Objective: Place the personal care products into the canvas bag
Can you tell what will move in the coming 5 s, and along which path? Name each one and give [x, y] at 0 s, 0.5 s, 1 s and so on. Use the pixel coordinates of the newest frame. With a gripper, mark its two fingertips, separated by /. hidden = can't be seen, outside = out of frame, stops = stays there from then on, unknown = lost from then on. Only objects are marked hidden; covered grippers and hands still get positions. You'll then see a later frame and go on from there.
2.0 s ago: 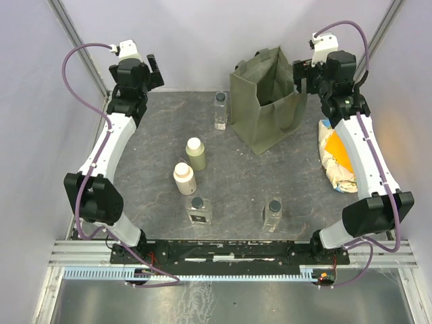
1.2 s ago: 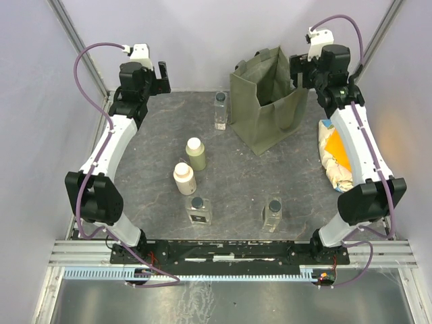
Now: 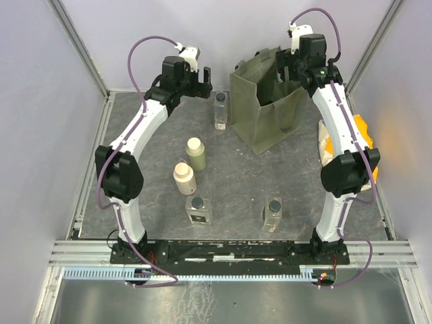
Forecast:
olive canvas bag: [267, 101] [267, 101] [267, 101] [268, 101] [269, 101] [268, 104] [262, 108] [254, 109] stops
clear bottle with yellow label: [221, 111] [221, 111] [220, 111] [215, 112] [201, 109] [196, 77] [209, 57] [239, 59] [246, 79] [254, 93] [253, 105]
robot's left gripper: [191, 84]/[212, 88] [213, 92]/[232, 97] [214, 107]/[228, 111] [215, 108]/[226, 111] [194, 104]/[205, 107] [189, 71]/[202, 74] [199, 49]/[212, 53] [228, 52]/[240, 56] [239, 74]/[250, 78] [247, 87]/[259, 91] [243, 102]/[255, 106]
robot's right gripper: [283, 73]/[307, 68] [286, 77]/[310, 70] [289, 79]/[312, 71] [290, 79]/[313, 72] [301, 82]/[319, 78] [302, 93]/[302, 93] [289, 101]/[289, 101] [274, 104]/[274, 104] [270, 106]/[270, 106] [260, 111]/[269, 110] [274, 109]/[292, 108]

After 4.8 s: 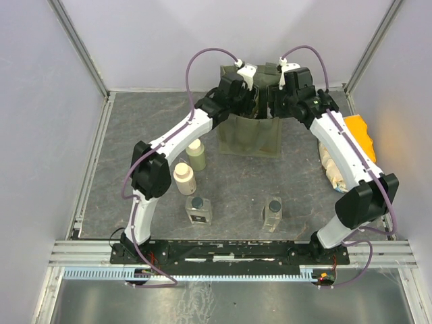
clear bottle with yellow label: [253, 105] hidden hidden hidden hidden hidden [246, 115] [246, 116] hidden [248, 115] [248, 115]
robot's left gripper: [244, 99]/[255, 103] [242, 106]/[253, 110] [240, 114]/[251, 118] [240, 114]/[251, 118] [238, 110]/[257, 118] [237, 106]/[257, 114] [228, 71]/[252, 78] [210, 84]/[233, 92] [218, 92]/[220, 93] [226, 86]/[227, 86] [225, 89]/[226, 89]
robot's right gripper: [268, 112]/[285, 110] [287, 102]/[305, 102] [286, 104]/[304, 103] [283, 105]/[306, 104] [281, 106]/[305, 105] [280, 107]/[305, 105] [280, 107]/[305, 105] [300, 104]/[328, 104] [278, 141]/[303, 140] [264, 175]/[288, 175] [260, 208]/[285, 205]

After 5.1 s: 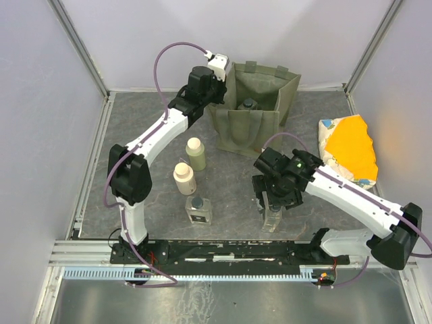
olive canvas bag: [252, 110] [252, 110] [252, 111] [248, 112] stops
clear bottle with dark cap: [272, 215] [272, 215] [275, 198] [274, 125] [252, 87] [264, 87] [271, 98] [268, 107] hidden hidden hidden
robot's left gripper: [225, 89]/[226, 89] [224, 90]/[224, 90] [224, 91]/[224, 91] [224, 92]/[224, 92] [223, 94]/[223, 94] stops
robot's right gripper: [260, 212]/[285, 208] [261, 212]/[278, 210] [267, 201]/[281, 198] [267, 123]/[282, 119] [242, 80]/[256, 74] [258, 84]/[271, 83] [264, 95]/[277, 95] [262, 108]/[273, 107] [262, 115]/[273, 114] [260, 117]/[273, 115] [258, 107]/[277, 104]

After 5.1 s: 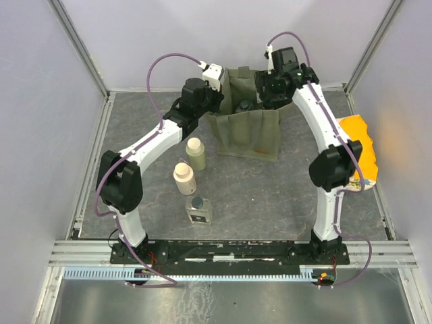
clear bottle with black label: [199, 211] [199, 211] [199, 211] [199, 211] [199, 211] [199, 211] [199, 211] [199, 211] [199, 211] [201, 210] [213, 196]
robot's right gripper: [259, 100]/[279, 97] [247, 106]/[266, 98] [228, 166]/[241, 148] [228, 186]/[239, 163] [210, 221]/[213, 195] [198, 224]/[199, 199] [198, 226]/[198, 205] [205, 222]/[203, 202] [205, 224]/[203, 203] [202, 220]/[201, 207] [215, 210]/[218, 197]

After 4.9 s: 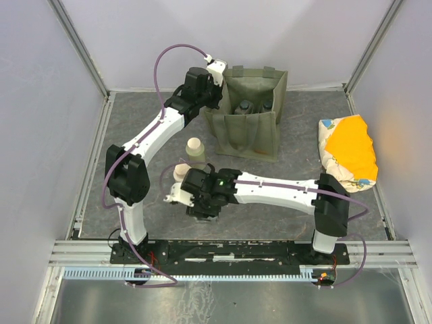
clear bottle with black label: [205, 209] [235, 160] [258, 122] [260, 92] [260, 98] [266, 101] [271, 102] [269, 106] [275, 105] [279, 105] hidden
robot's right gripper: [208, 216]/[210, 203] [232, 164]/[242, 153] [252, 120]/[265, 110] [252, 81]/[266, 74] [254, 96]/[267, 92] [264, 99]/[277, 97] [266, 103]/[278, 101] [262, 108]/[274, 106] [268, 110]/[280, 108] [268, 112]/[280, 111] [265, 121]/[276, 121]

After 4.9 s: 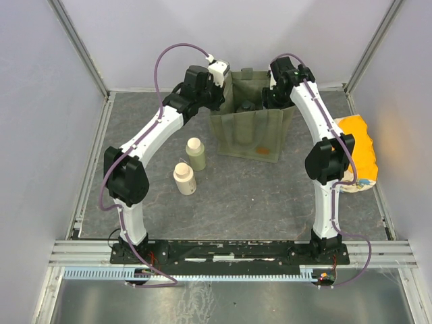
cream bottle: [185, 179] [185, 179] [185, 179] [185, 179] [185, 179] [185, 179] [185, 179] [185, 179] [185, 179] [185, 179] [194, 183]
robot's right gripper: [265, 121]/[276, 121] [263, 123]/[275, 122] [263, 122]/[280, 121] [263, 109]/[285, 105] [249, 130]/[271, 118] [207, 184]/[220, 165] [190, 190]/[200, 171] [180, 187]/[190, 167] [177, 188]/[186, 168] [181, 187]/[188, 170] [182, 187]/[190, 171]

